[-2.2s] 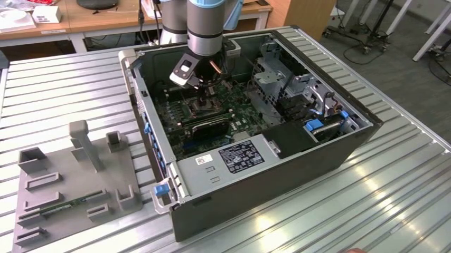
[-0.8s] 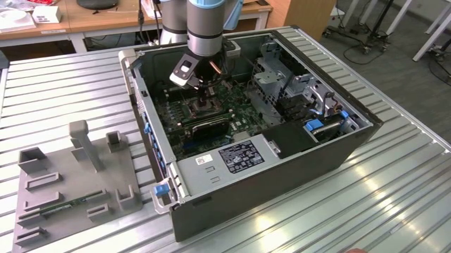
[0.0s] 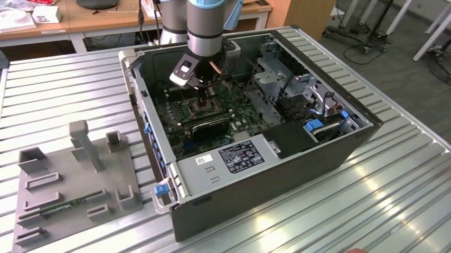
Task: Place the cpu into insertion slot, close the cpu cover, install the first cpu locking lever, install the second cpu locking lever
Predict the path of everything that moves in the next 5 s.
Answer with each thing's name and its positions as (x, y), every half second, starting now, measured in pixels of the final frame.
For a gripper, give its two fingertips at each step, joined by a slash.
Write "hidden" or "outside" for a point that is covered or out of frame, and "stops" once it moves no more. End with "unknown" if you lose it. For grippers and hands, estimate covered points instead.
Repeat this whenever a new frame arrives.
gripper: (203, 107)/(203, 107) (203, 105)/(203, 105) (203, 103)/(203, 103) (203, 100)/(203, 100) stops

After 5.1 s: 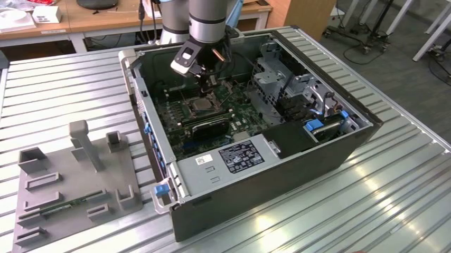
gripper: (205, 98)/(204, 98) (205, 98)/(204, 98) (205, 98)/(204, 97) (205, 97)/(204, 96) (205, 95)/(205, 95) (205, 95)/(205, 95) (205, 95)/(205, 95) (205, 94)/(205, 94) (205, 92)/(205, 91) (205, 88)/(205, 88) (205, 87)/(205, 87)

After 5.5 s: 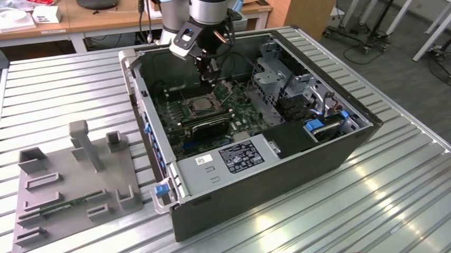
gripper: (205, 87)/(205, 87) (205, 87)/(205, 87) (207, 86)/(207, 86) (210, 86)/(210, 86) (214, 85)/(214, 85) (219, 84)/(218, 83) (222, 83)/(222, 83) (226, 82)/(226, 82) (230, 81)/(230, 81) (233, 80)/(233, 80) (236, 80)/(236, 79)

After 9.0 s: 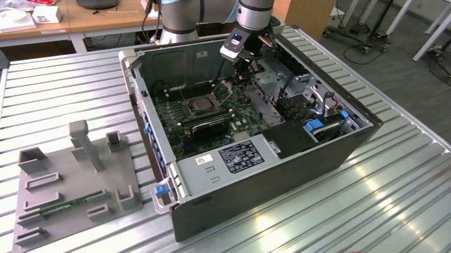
metal CPU socket cover: (223, 92) (223, 92) (223, 92) (223, 92) (221, 93) (216, 96) (211, 100) (206, 103) stops
gripper: (240, 84)/(240, 84) (240, 85)/(240, 85) (238, 86)/(238, 86) (236, 86)/(236, 86) (235, 86)/(235, 86) (235, 86)/(235, 86) (232, 87)/(232, 87) (226, 89)/(226, 89) (220, 91)/(220, 90) (213, 92)/(213, 92) (208, 94)/(208, 93)

